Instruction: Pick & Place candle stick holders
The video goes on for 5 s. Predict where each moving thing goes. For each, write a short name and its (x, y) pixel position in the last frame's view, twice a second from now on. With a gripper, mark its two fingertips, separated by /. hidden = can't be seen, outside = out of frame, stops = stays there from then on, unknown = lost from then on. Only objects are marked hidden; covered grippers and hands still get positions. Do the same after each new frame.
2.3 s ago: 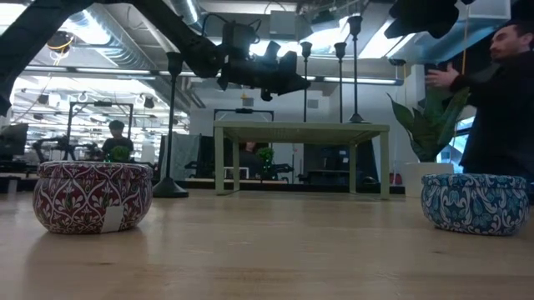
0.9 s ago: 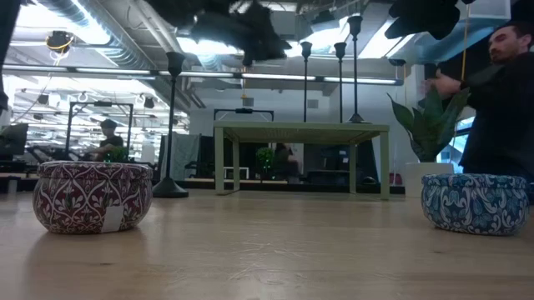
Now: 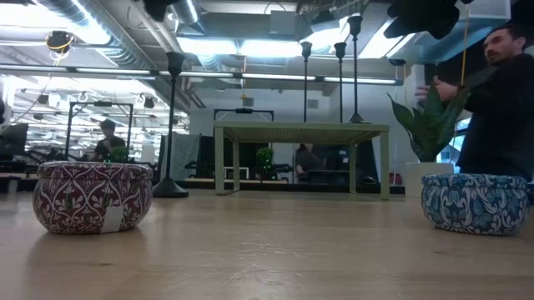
tall black candlestick holder: (171, 127) (171, 127) (171, 127) (171, 127) (171, 127) (171, 127) (172, 127) (179, 110) (195, 68) (241, 32) (300, 37)
robot's left gripper: outside (164, 42)/(159, 32) (158, 82)/(154, 73) (166, 97)/(162, 89) (175, 100)/(172, 93) (178, 108)/(178, 101) (182, 107)/(181, 103) (187, 85)/(187, 84) (200, 35)/(199, 34) outside outside
robot's right gripper: (389, 17)/(386, 37) (386, 14)/(383, 34) (386, 12)/(383, 33) (386, 13)/(383, 33) (377, 22)/(376, 40) (377, 22)/(376, 40) (377, 22)/(376, 40) (389, 38)/(388, 52) (416, 65)/(413, 80) (422, 63)/(417, 79) (421, 59)/(415, 75)

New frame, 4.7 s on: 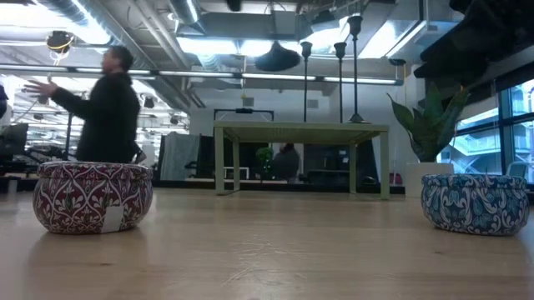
tall black candlestick holder: (275, 23) (316, 47) (310, 58) (312, 63) (316, 67) stops
robot's left gripper: outside (321, 8)/(321, 7) (317, 36)/(317, 35) (319, 41)/(320, 41) (323, 46)/(323, 46) (322, 51)/(322, 50) (321, 53)/(323, 49) (317, 55)/(320, 48) (269, 17)/(269, 7) (198, 10)/outside (141, 71)/(131, 54)
robot's right gripper: (421, 58)/(414, 74) (421, 58)/(415, 75) (421, 58)/(415, 75) (421, 58)/(415, 75) (421, 58)/(415, 75) (421, 58)/(415, 75) (421, 58)/(415, 75) (421, 58)/(415, 75) (421, 58)/(415, 75) (419, 57)/(415, 76) (387, 36)/(387, 51)

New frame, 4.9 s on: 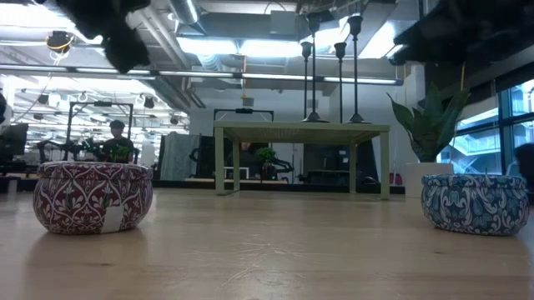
robot's left gripper: (147, 64)/(137, 47) (142, 93)/(130, 80) (149, 111)/(134, 98) (116, 110)/(91, 89) (9, 122)/outside outside outside outside outside outside outside
robot's right gripper: (394, 44)/(394, 58) (376, 51)/(372, 66) (376, 47)/(367, 63) stops

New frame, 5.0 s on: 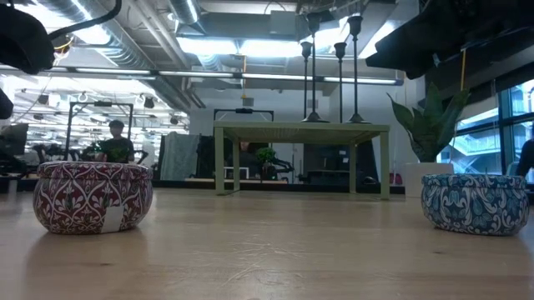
pink patterned candle tin: hidden hidden hidden hidden (2, 187) (7, 189) (8, 189) (8, 189) (11, 190) stops
robot's left gripper: outside outside outside outside outside outside outside outside outside (30, 168)/outside (61, 165)/(11, 143)

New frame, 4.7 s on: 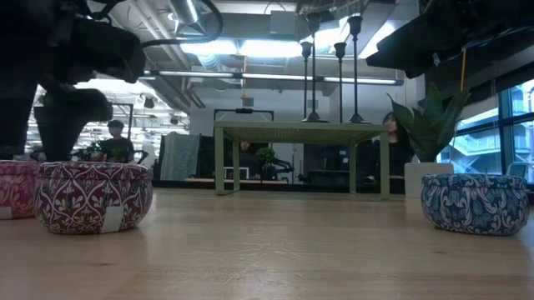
pink patterned candle tin: (13, 190) (13, 190) (13, 190) (14, 190) (16, 189) (63, 154) (180, 91) (235, 92) (270, 111) (272, 117) (270, 123)
robot's left gripper: (55, 166)/(9, 144) (73, 165)/(21, 141) (72, 162)/(12, 133) (58, 166)/outside (53, 193)/outside (80, 172)/(29, 164) (203, 80)/(191, 74) (245, 89)/(249, 86) (268, 112)/(274, 112) (267, 121)/(273, 122) (268, 120)/(274, 122)
robot's right gripper: (377, 49)/(367, 63) (376, 47)/(366, 62) (379, 44)/(367, 60) (380, 44)/(368, 60) (380, 44)/(368, 60) (380, 44)/(368, 60) (380, 44)/(368, 60) (380, 45)/(368, 60) (379, 52)/(367, 66) (376, 59)/(363, 72) (376, 59)/(363, 72)

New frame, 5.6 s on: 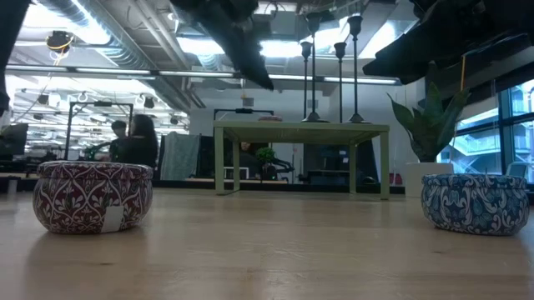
maroon patterned candle tin: (93, 197) (93, 197) (93, 197) (85, 198) (75, 199) (69, 199) (69, 199) (69, 199) (69, 197) (68, 189) (70, 187)
robot's left gripper: (268, 88)/(273, 89) (202, 55)/(189, 22) (189, 63)/(161, 21) (172, 109)/(105, 74) (148, 170)/(103, 160) (116, 159)/(65, 140) (101, 163)/(46, 150) (113, 161)/(71, 150) (114, 160)/(69, 142) (110, 162)/(58, 147) (105, 159)/(50, 141)
robot's right gripper: (376, 59)/(363, 72) (373, 51)/(361, 65) stops

